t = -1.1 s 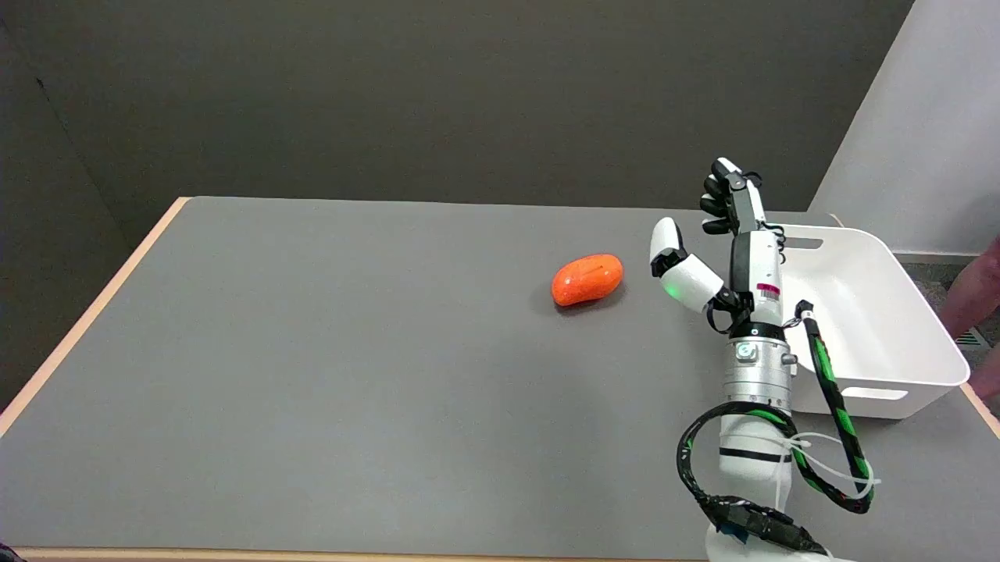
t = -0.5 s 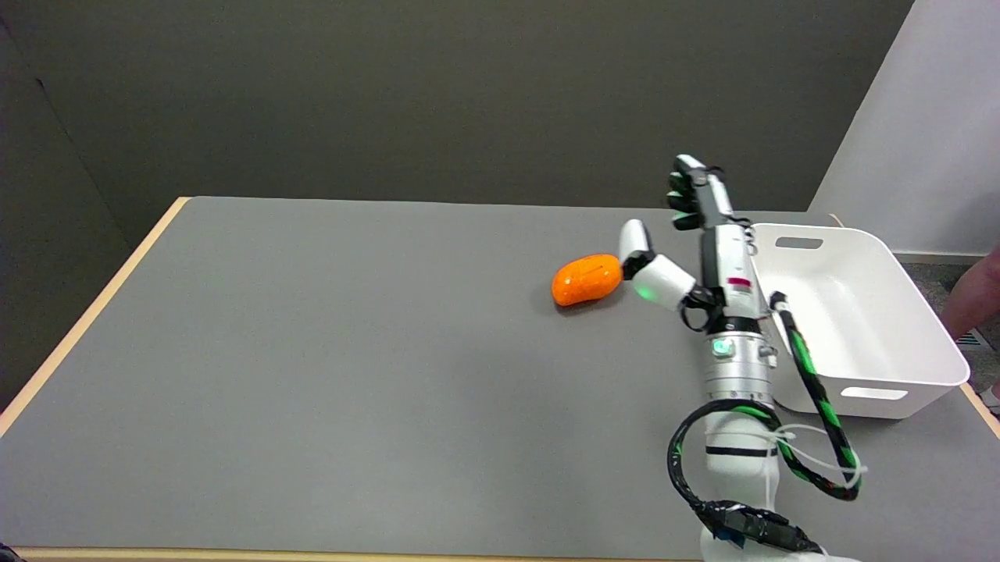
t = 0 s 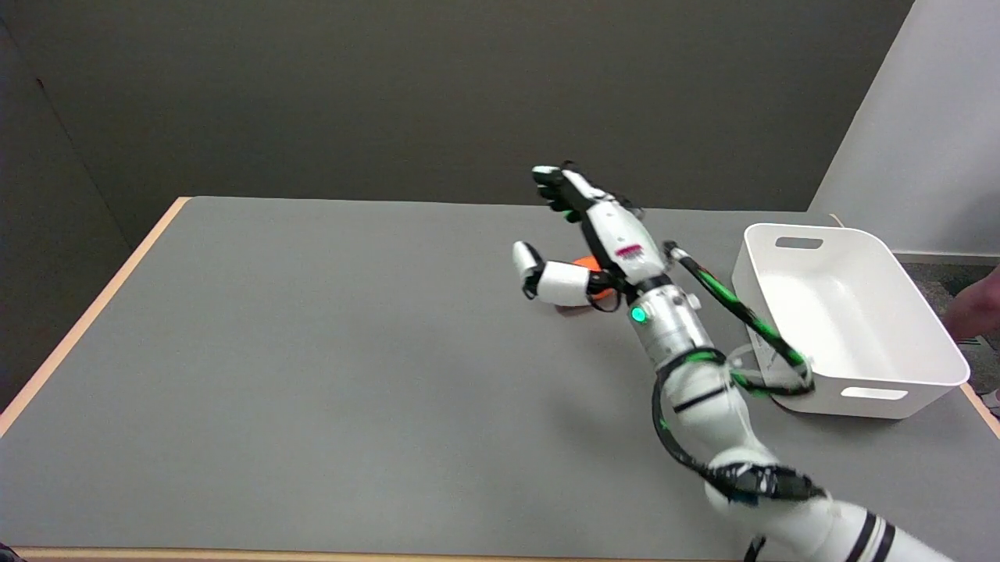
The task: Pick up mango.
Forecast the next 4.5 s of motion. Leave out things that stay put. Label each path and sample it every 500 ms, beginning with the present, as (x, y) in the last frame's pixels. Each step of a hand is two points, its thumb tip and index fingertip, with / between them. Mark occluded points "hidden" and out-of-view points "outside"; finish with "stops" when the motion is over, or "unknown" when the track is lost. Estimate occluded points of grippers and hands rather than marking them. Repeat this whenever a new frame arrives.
white five-fingered robot hand: (519, 244)/(533, 170) (526, 244)/(524, 164) (593, 257)/(583, 179) (619, 270)/(605, 191) (603, 286)/(584, 208) (584, 300)/(563, 225) (576, 301)/(555, 230) (575, 300)/(558, 233) (574, 302)/(565, 238) (574, 305)/(571, 243)

